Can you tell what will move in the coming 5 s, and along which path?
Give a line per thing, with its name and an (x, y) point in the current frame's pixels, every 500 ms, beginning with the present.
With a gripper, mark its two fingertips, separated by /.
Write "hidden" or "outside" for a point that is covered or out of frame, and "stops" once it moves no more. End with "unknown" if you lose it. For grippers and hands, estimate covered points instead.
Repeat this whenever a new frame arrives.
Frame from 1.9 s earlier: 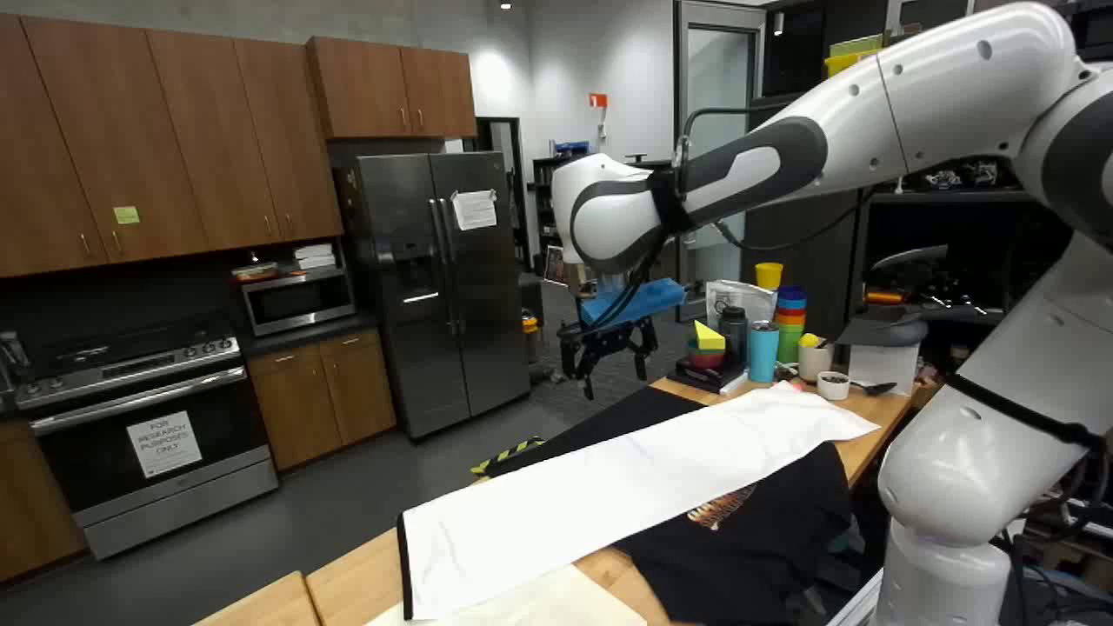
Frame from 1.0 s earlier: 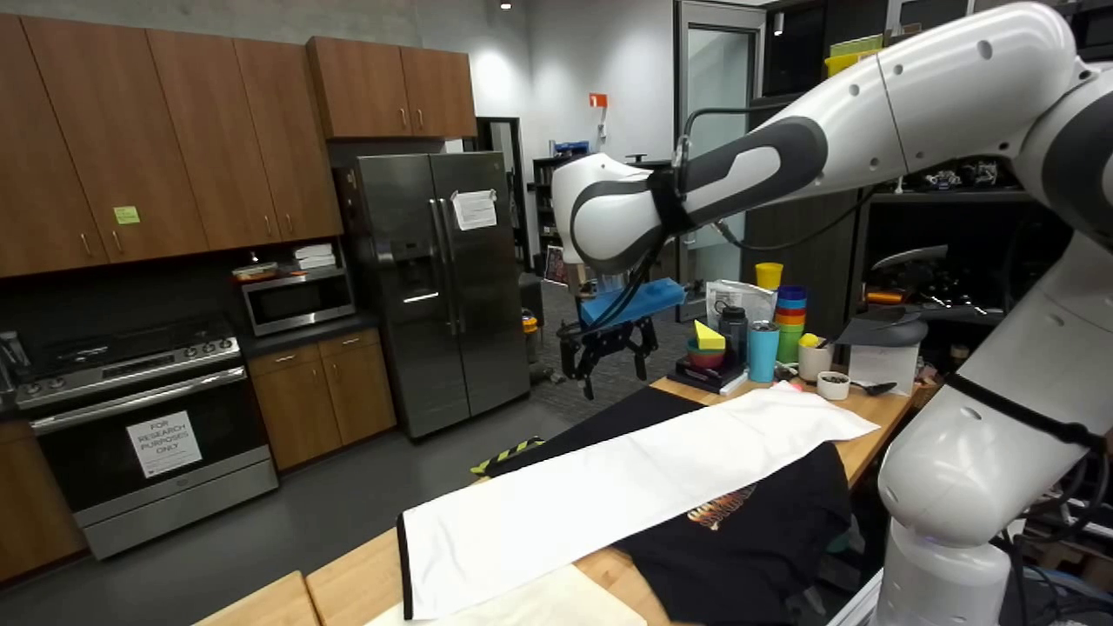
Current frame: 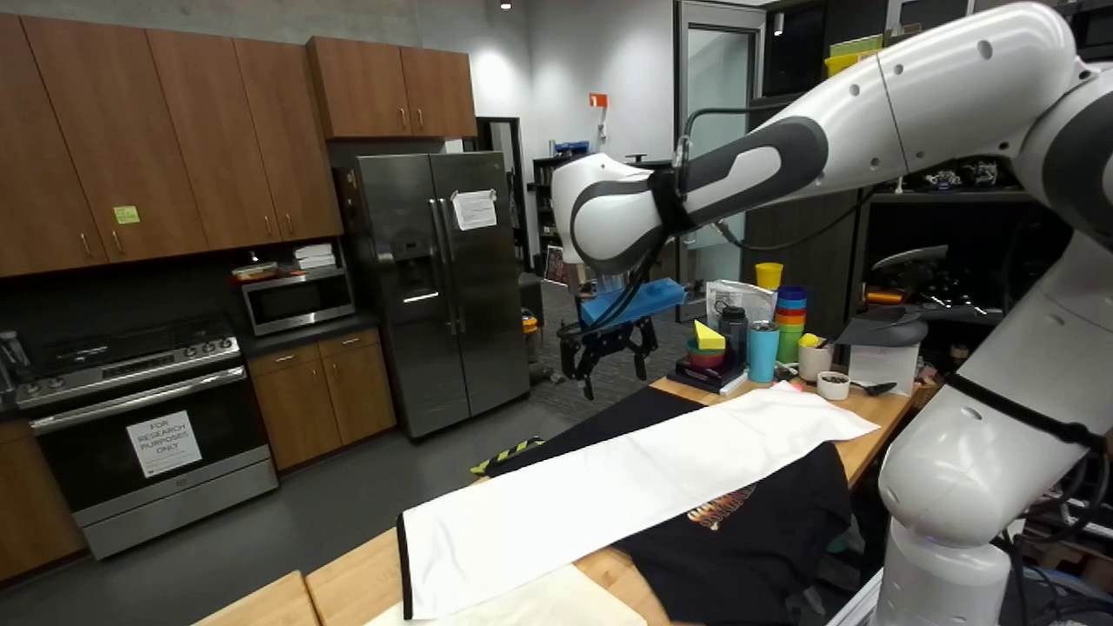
gripper: (639, 381)/(591, 399) (599, 358)/(552, 377) (531, 357)/(485, 376) (483, 389)/(434, 407) (469, 419)/(417, 437) (462, 458)/(410, 480) (457, 492)/(406, 516) (441, 513)/(389, 534) (423, 514)/(368, 527) (431, 528)/(378, 544) (439, 541)/(387, 559)

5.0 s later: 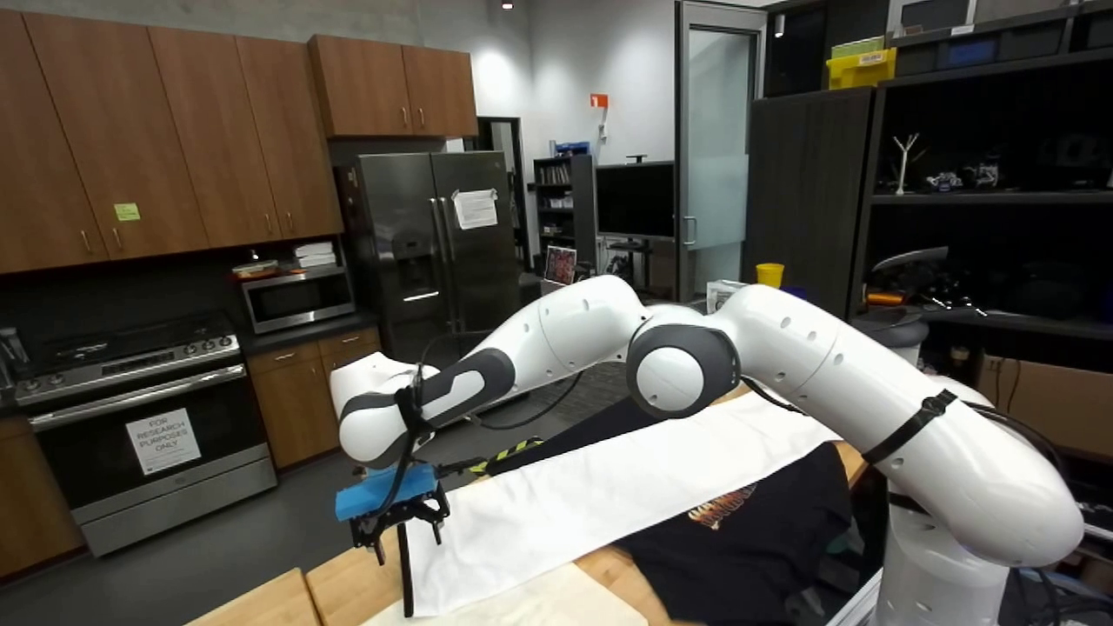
gripper: (439, 541)/(387, 559) (445, 561)/(395, 580) (449, 566)/(398, 590) (455, 571)/(406, 597) (450, 578)/(400, 604) (448, 591)/(409, 611) (440, 590)/(413, 603) (442, 554)/(393, 570) (446, 544)/(398, 560) (445, 551)/(397, 568) (426, 571)/(374, 586)

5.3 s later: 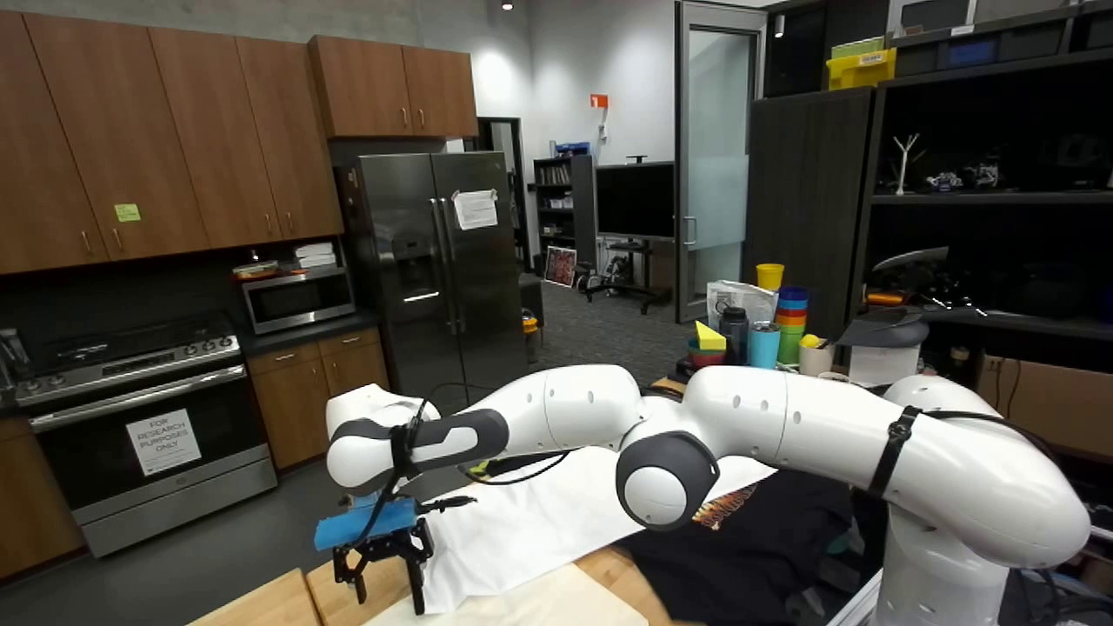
long white cloth with black trim: (614, 490) (614, 490) (614, 490) (614, 490) (614, 490) (614, 490) (614, 490) (616, 490) (618, 488) (626, 469) (627, 447)
gripper: (421, 582)/(368, 597) (416, 573)/(362, 587) (433, 568)/(381, 590) (451, 574)/(401, 602) (464, 588)/(416, 618) (460, 595)/(419, 618) (458, 576)/(411, 600) (449, 587)/(427, 599) (440, 578)/(436, 580) (427, 499)/(425, 499) (396, 422)/(394, 422)

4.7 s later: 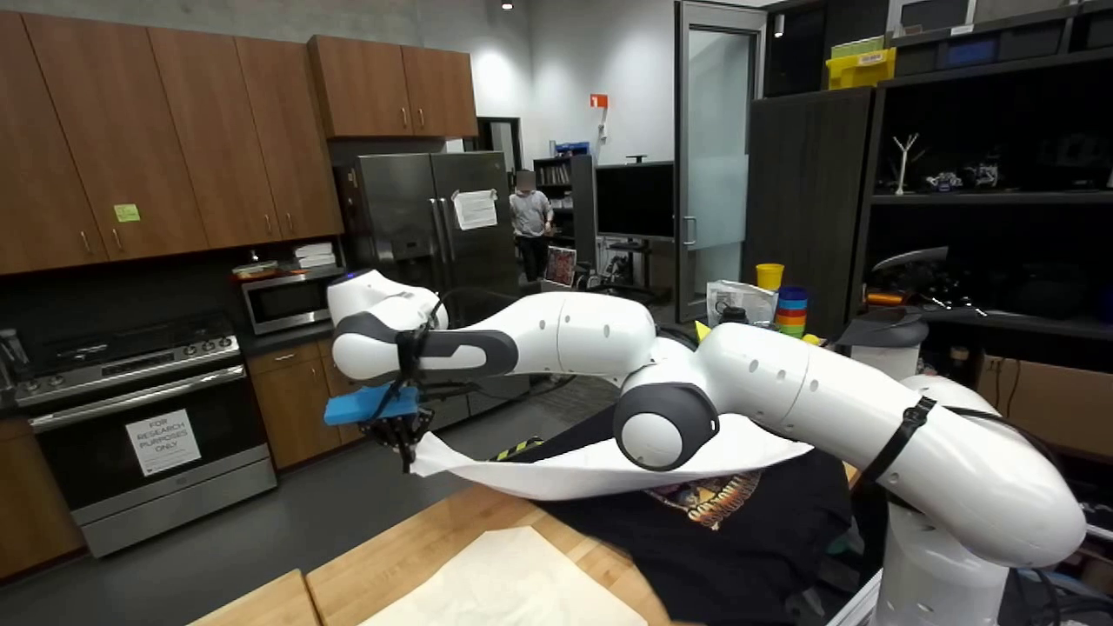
gripper: (414, 460)/(411, 460) (383, 394)/(380, 394) (371, 353)/(368, 352) (376, 357)/(373, 357) (376, 373)/(373, 375) (418, 390)/(415, 391) (421, 380)/(418, 381) (467, 388)/(464, 389) (513, 394)/(511, 395) (520, 403)/(518, 405) (508, 397)/(506, 397)

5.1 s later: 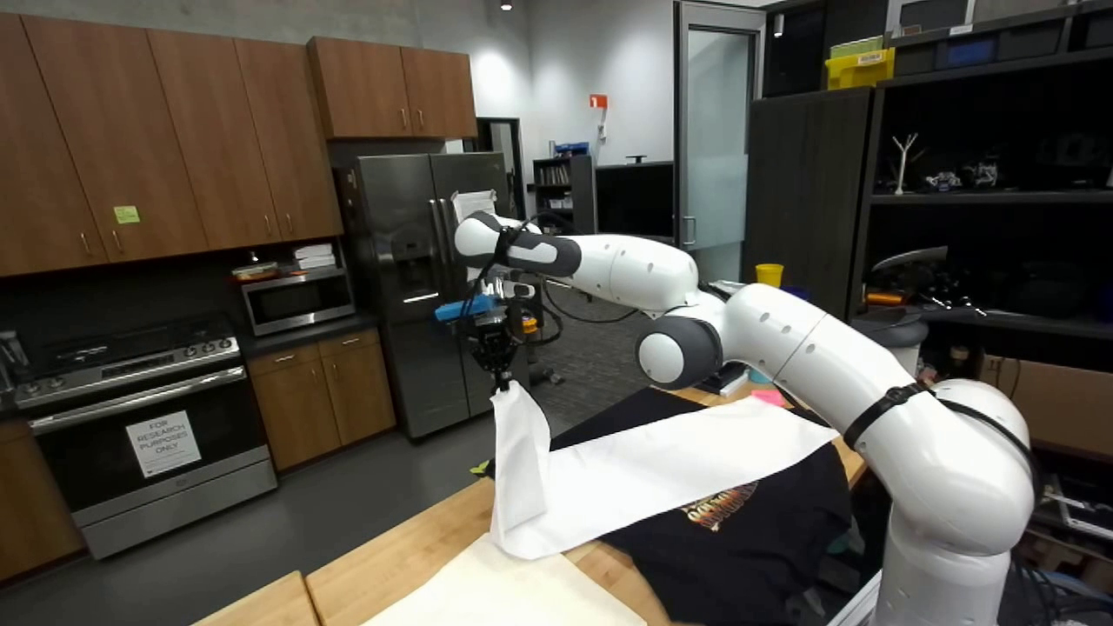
long white cloth with black trim: (631, 466) (637, 458) (636, 443) (628, 437) (621, 447) (609, 463) (598, 490) (603, 492) (611, 491) (607, 498) (616, 503)
gripper: (505, 390)/(504, 390) (497, 352)/(495, 352) (467, 318)/(465, 317) (449, 317)/(447, 316) (449, 355)/(446, 355) (405, 412)/(402, 413) (394, 518)/(391, 521) (460, 472)/(458, 475) (464, 447)/(462, 450) (445, 472)/(442, 474) (470, 511)/(468, 513)

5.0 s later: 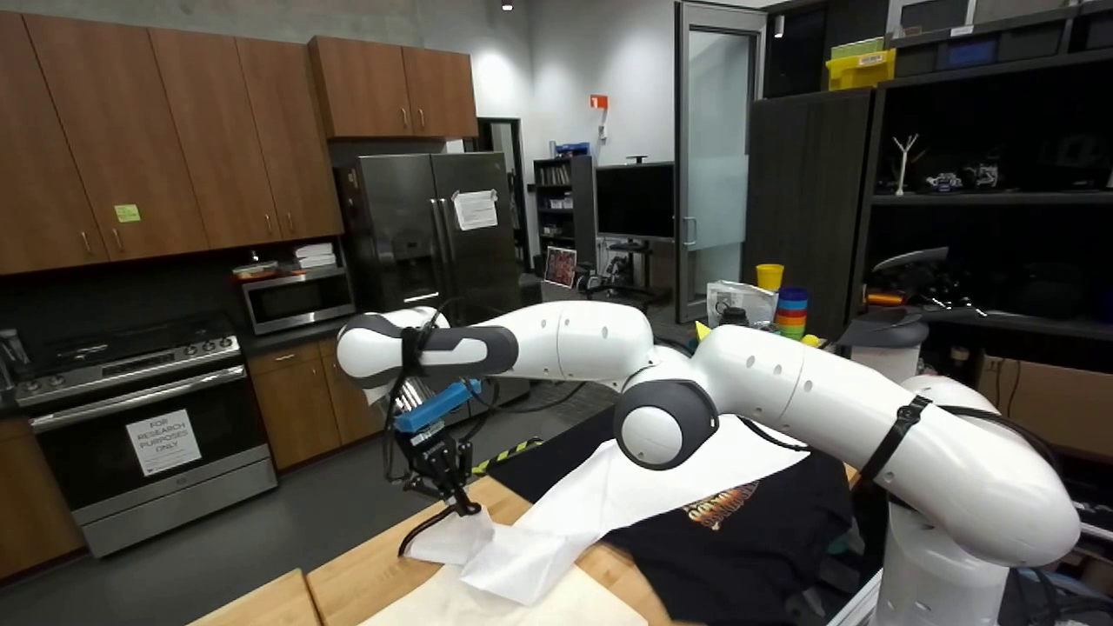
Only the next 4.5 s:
long white cloth with black trim: (616, 503) (621, 503) (607, 504) (591, 491) (595, 476) (596, 470) (610, 463) (623, 449) (636, 436) (643, 428)
gripper: (470, 511)/(468, 513) (483, 533)/(482, 535) (440, 515)/(438, 517) (398, 466)/(395, 467) (378, 437)/(375, 438) (375, 421)/(373, 421) (418, 387)/(416, 387) (445, 347)/(442, 347) (489, 330)/(487, 329) (531, 311)/(529, 311)

